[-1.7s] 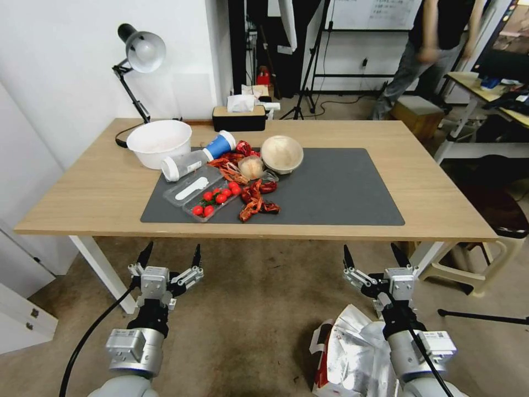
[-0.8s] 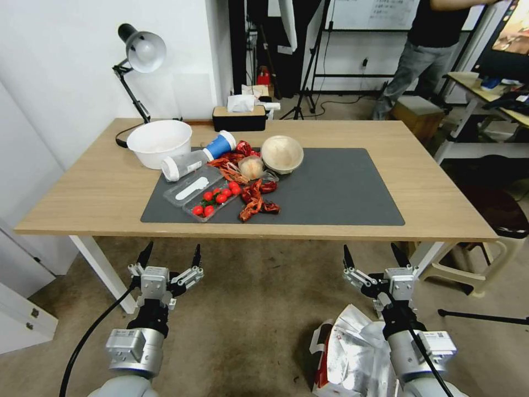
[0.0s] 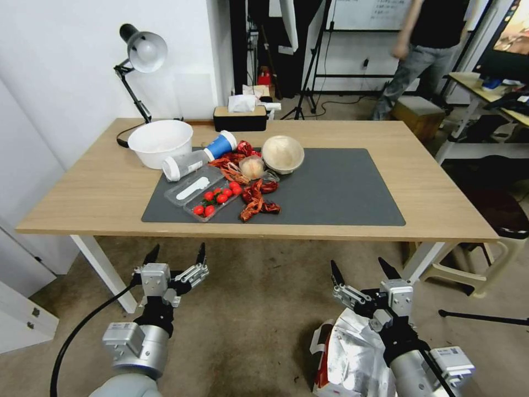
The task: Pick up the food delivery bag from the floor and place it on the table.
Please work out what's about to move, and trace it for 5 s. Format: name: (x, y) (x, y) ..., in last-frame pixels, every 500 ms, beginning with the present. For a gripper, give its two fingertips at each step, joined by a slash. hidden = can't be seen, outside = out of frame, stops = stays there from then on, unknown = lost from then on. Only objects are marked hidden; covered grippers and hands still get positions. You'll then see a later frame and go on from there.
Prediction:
red and white delivery bag: (357, 362) (358, 361) (359, 361) (360, 359) (361, 358) (363, 357) (365, 356) (368, 353) (370, 351) (372, 350) (374, 348)
robot's left gripper: (160, 245)/(204, 244) (167, 255)/(208, 247) (166, 257)/(207, 248) (164, 257)/(206, 248) (165, 257)/(206, 249) (165, 258)/(206, 249) (166, 258)/(207, 249) (166, 258)/(207, 250) stops

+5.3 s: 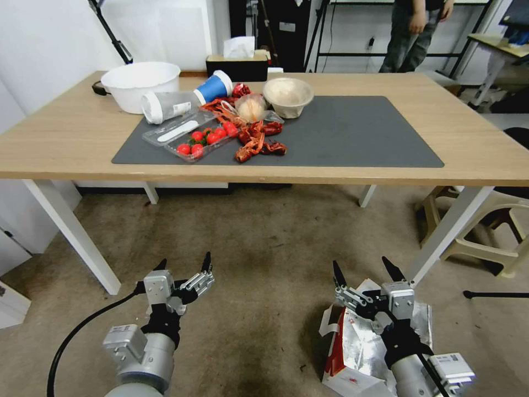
red and white delivery bag: (376, 347) (378, 345) (381, 343) (384, 341) (387, 339) (390, 337) (393, 335) (397, 334) stops
robot's left gripper: (168, 260)/(210, 253) (168, 260)/(210, 253) (169, 260)/(211, 254) (169, 260)/(211, 253) (169, 260)/(211, 254) (170, 261)/(211, 254) (173, 261)/(213, 255) (172, 261)/(213, 255) (171, 261)/(212, 254) (176, 257)/(217, 253) (179, 260)/(219, 257)
robot's right gripper: (382, 258)/(335, 261) (385, 257)/(337, 261) (385, 258)/(337, 262) (381, 261)/(334, 265) (378, 263)/(332, 267) (378, 263)/(332, 267) (377, 264)/(332, 268) (377, 265)/(331, 269) (377, 266)/(331, 270) (395, 262)/(348, 265) (473, 270)/(420, 268)

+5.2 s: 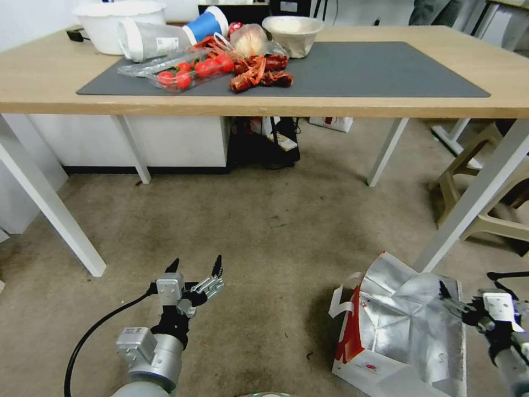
red and white delivery bag: (399, 332) (399, 332) (399, 332) (399, 332) (397, 329) (386, 328) (372, 328) (371, 334) (379, 344) (374, 347) (369, 350)
robot's left gripper: (180, 260)/(221, 256) (181, 258)/(221, 255) (179, 259)/(220, 255) (178, 258)/(218, 254) (175, 258)/(215, 254) (172, 257)/(213, 252) (168, 256)/(208, 249) (163, 255)/(204, 246) stops
robot's right gripper: (491, 280)/(437, 279) (491, 290)/(442, 289) (468, 288)/(426, 288) (456, 292)/(435, 292) (440, 285)/(439, 285) (394, 256)/(394, 256) (383, 255)/(383, 255) (401, 262)/(401, 262) (418, 269)/(418, 269) (415, 273)/(415, 273) (412, 276)/(412, 276)

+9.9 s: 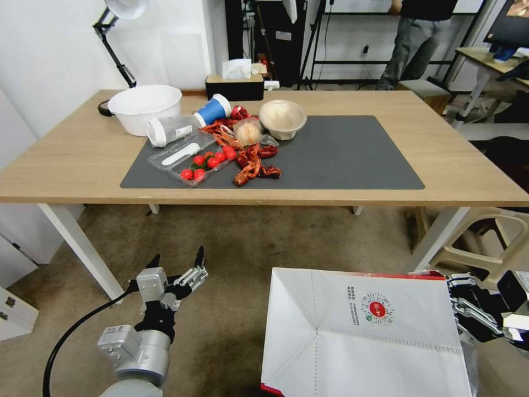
red and white delivery bag: (367, 351) (367, 350) (367, 350) (367, 349) (367, 349) (367, 349) (367, 349) (366, 349) (372, 327) (388, 271) (408, 206)
robot's right gripper: (407, 281)/(407, 281) (407, 280)/(407, 281) (407, 280)/(407, 280) (407, 280)/(407, 280) (406, 279)/(406, 279) (406, 279)/(406, 279) (406, 279)/(407, 280) (405, 280)/(405, 280) (405, 276)/(405, 277) (435, 222)/(436, 222) (495, 91)/(495, 91)

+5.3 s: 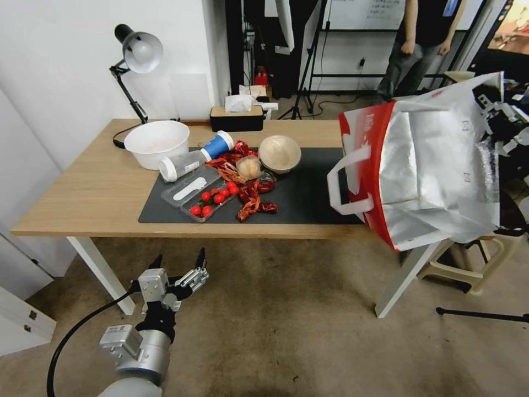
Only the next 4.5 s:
red and white delivery bag: (422, 163) (423, 154) (424, 154) (422, 151) (418, 147) (410, 143) (403, 145) stops
robot's right gripper: (475, 84)/(475, 84) (476, 94)/(476, 94) (482, 93)/(482, 93) (492, 100)/(492, 100) (495, 97)/(490, 95) (505, 94)/(482, 86) (503, 100)/(472, 90) (502, 98)/(470, 89) (482, 90)/(449, 84) (476, 110)/(433, 109)

